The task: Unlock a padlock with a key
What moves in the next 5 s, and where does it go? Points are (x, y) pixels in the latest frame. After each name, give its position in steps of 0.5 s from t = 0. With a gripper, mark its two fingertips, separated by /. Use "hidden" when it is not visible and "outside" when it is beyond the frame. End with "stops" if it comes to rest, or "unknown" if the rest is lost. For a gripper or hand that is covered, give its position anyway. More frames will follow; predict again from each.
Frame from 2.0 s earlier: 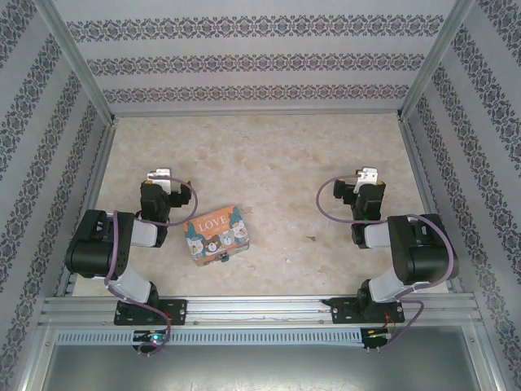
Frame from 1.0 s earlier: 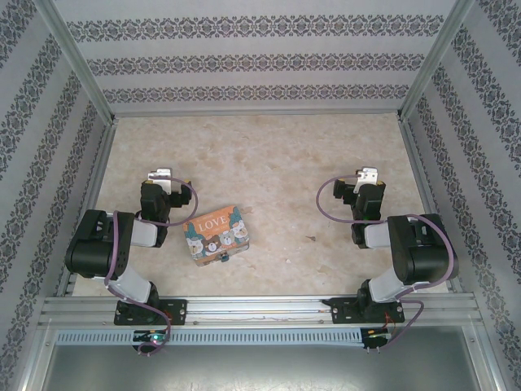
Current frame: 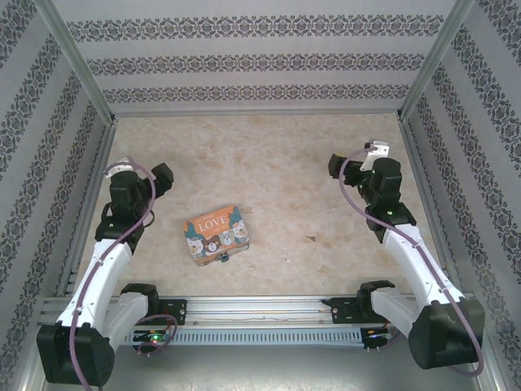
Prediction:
orange LOVE tin box: (217, 235) (217, 235) (217, 235) (218, 235) (228, 221) (237, 207) (247, 193) (252, 191) stops
small teal padlock: (225, 257) (225, 257) (225, 257) (225, 257) (233, 244) (238, 229) (237, 210) (242, 210) stops
robot's left gripper: (137, 181)/(162, 166) (161, 215)/(181, 197) (178, 240)/(198, 222) (192, 246)/(209, 228) (199, 238)/(216, 221) (213, 211)/(231, 194) (225, 181)/(242, 166) (223, 176)/(240, 162) (196, 181)/(214, 168) (193, 183)/(210, 169) (192, 183)/(210, 169)
robot's right gripper: (337, 153)/(366, 157) (275, 193)/(298, 192) (240, 215)/(260, 212) (234, 226)/(249, 224) (236, 219)/(249, 219) (250, 202)/(263, 204) (255, 201)/(268, 203) (263, 194)/(281, 197) (301, 219)/(319, 222) (310, 238)/(319, 239) (311, 238)/(316, 239)

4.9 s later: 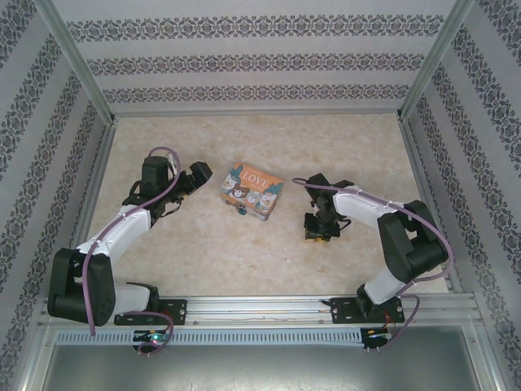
small silver key: (311, 238) (311, 238) (290, 205) (269, 172) (265, 174) (264, 174) (263, 174) (249, 161) (242, 156) (241, 160) (239, 162)
robot's left gripper: (192, 183)/(210, 169) (192, 183)/(210, 169) (194, 169)/(209, 160) (237, 159)/(248, 158) (256, 167)/(265, 167) (260, 169)/(264, 169) (262, 169)/(262, 169) (245, 157)/(245, 157) (238, 153)/(238, 153) (238, 156)/(238, 156) (237, 158)/(237, 158)
robot's right gripper: (311, 238)/(316, 239) (313, 237)/(313, 237) (295, 209)/(295, 209) (272, 173)/(272, 173) (265, 175)/(265, 175) (264, 176)/(264, 176) (263, 175)/(263, 175) (283, 160)/(288, 164) (259, 155)/(262, 153) (243, 161)/(245, 160) (238, 164)/(240, 163)

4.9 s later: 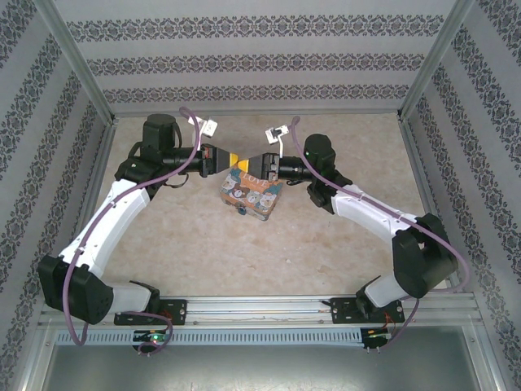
small silver key: (239, 162) (240, 163) (242, 164) (261, 177) (263, 184) (262, 188) stops
robot's left gripper: (237, 158)/(237, 158) (236, 157)/(236, 157) (221, 154)/(232, 158) (212, 192)/(226, 193) (225, 202)/(239, 204) (230, 207)/(242, 208) (233, 208)/(243, 209) (237, 208)/(245, 209) (240, 209)/(248, 210) (244, 209)/(252, 210) (245, 208)/(250, 208)
robot's right gripper: (238, 164)/(240, 163) (239, 163)/(239, 163) (242, 165)/(242, 165) (265, 179)/(265, 179) (265, 188)/(265, 188) stops

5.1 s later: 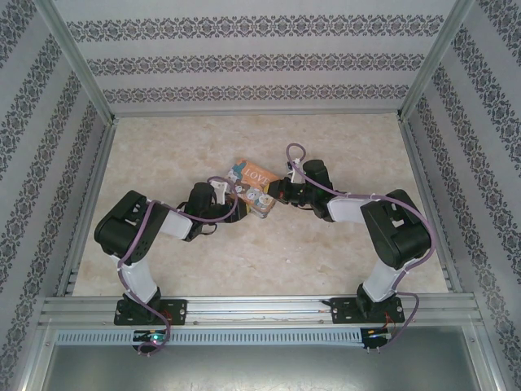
small silver key: (262, 188) (266, 186) (266, 209) (268, 211) (265, 209) (262, 206) (260, 203) stops
robot's left gripper: (245, 207)/(249, 207) (246, 206)/(250, 206) (250, 202)/(254, 200) (250, 201)/(254, 198) stops
robot's right gripper: (264, 189)/(264, 189) (268, 187)/(268, 187) (267, 211)/(267, 211) (268, 217)/(268, 217) (266, 215)/(266, 215) (262, 209)/(262, 209) (261, 207)/(261, 207) stops

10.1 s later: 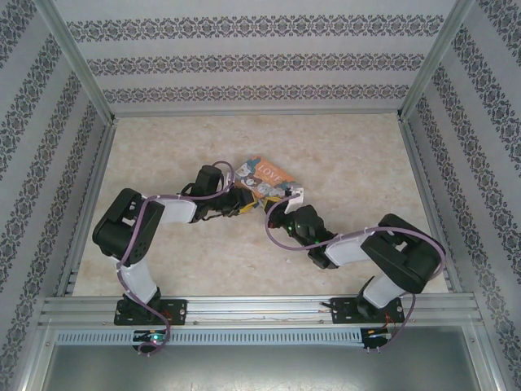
small silver key: (264, 199) (268, 192) (269, 182) (263, 173) (256, 173) (253, 173) (252, 172) (243, 166) (236, 170) (235, 175) (234, 175)
robot's left gripper: (254, 203)/(257, 200) (251, 208)/(256, 203) (233, 181)/(240, 175) (238, 167)/(241, 159) (249, 167)/(250, 161) (252, 166)/(253, 163) (254, 163)/(254, 163) (242, 154)/(242, 154) (238, 163)/(238, 163) (237, 168)/(237, 168) (237, 168)/(237, 168)
robot's right gripper: (266, 198)/(266, 198) (272, 192)/(272, 192) (273, 183)/(273, 183) (267, 170)/(267, 170) (259, 172)/(259, 172) (257, 173)/(257, 173) (257, 171)/(257, 171) (267, 161)/(272, 161) (249, 167)/(251, 165) (236, 176)/(238, 175) (234, 180)/(235, 179)

